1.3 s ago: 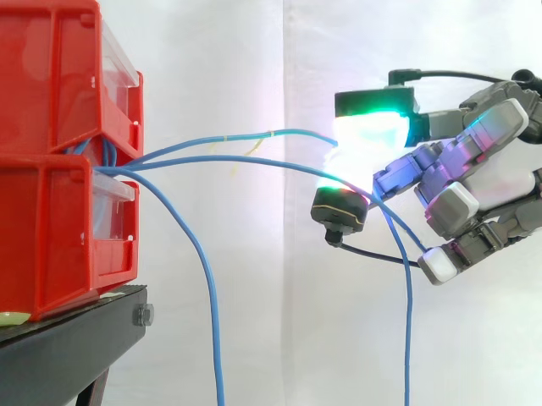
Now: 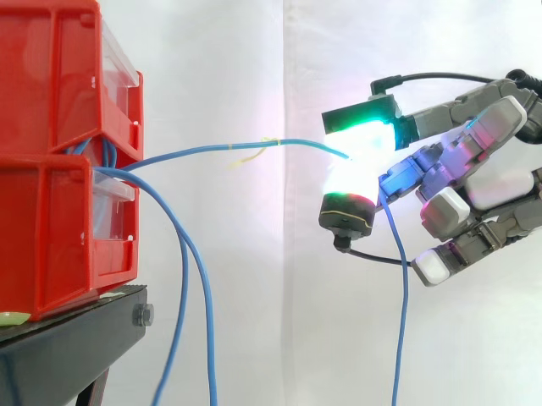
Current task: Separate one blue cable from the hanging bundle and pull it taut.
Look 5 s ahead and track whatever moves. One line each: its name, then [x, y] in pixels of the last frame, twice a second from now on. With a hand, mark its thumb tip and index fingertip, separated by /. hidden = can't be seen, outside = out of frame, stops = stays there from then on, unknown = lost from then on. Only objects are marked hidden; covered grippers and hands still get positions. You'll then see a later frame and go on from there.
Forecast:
blue cable with yellow thread: [353, 161] [356, 167] [349, 176] stops
plain blue cable: [185, 257] [202, 253] stops
five-fingered robot hand: [354, 162]/[351, 149] [357, 170]/[351, 155] [349, 183]/[344, 164] stops

